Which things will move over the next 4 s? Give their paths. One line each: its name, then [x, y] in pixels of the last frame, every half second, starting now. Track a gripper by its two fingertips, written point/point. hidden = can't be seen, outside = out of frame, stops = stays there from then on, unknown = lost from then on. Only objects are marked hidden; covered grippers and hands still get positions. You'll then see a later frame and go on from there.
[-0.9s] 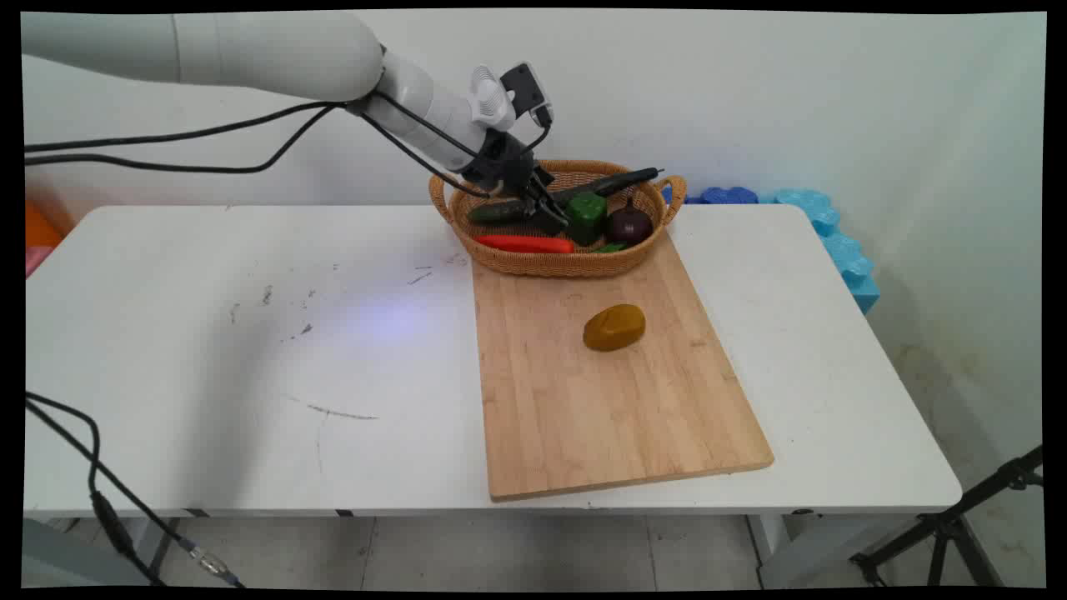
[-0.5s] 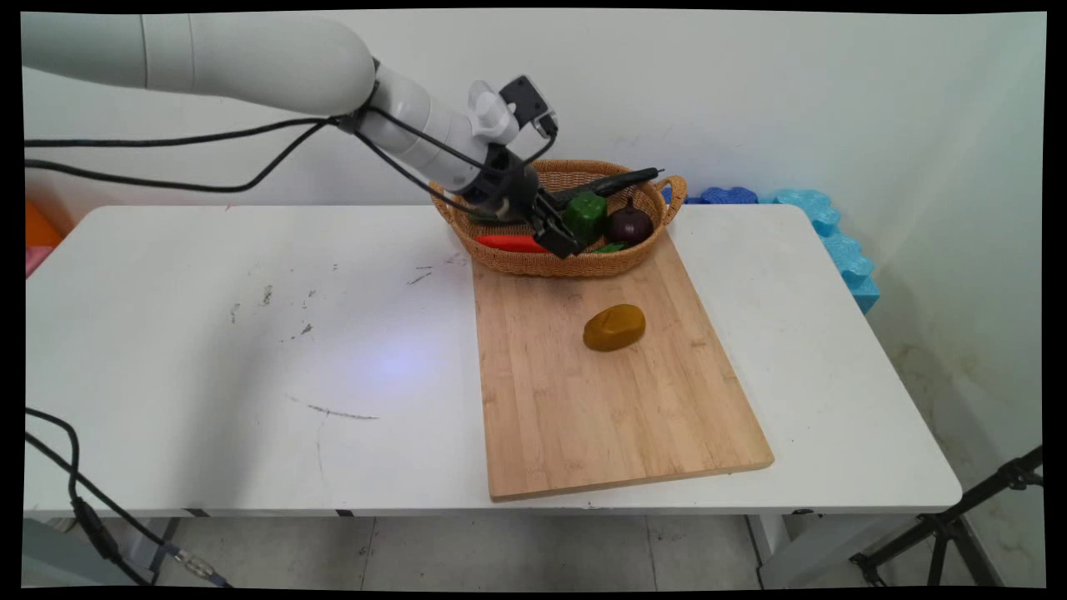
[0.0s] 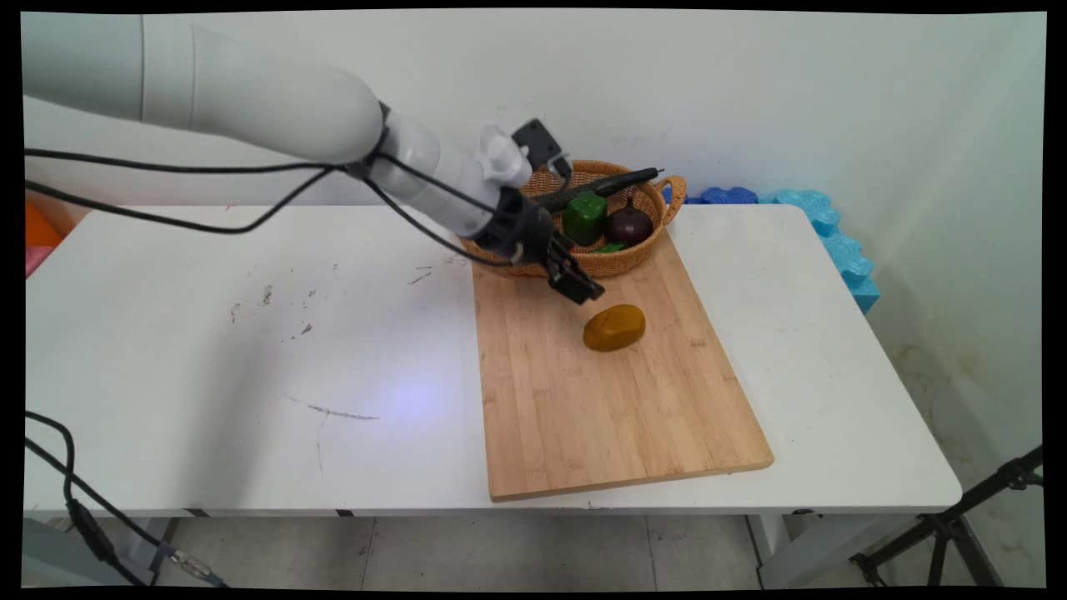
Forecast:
brown potato: [614, 327] [614, 327] [614, 326] [617, 324] [618, 306] [617, 268] [599, 242] [571, 225] [544, 207]
black robot gripper: [594, 302]/[598, 280] [604, 339]/[607, 310] [611, 352]/[608, 317] [617, 344]/[607, 317] [620, 326]/[610, 301] [618, 288]/[609, 262] [598, 261]/[592, 235] [570, 243]/[567, 217] [542, 224]/[542, 199]

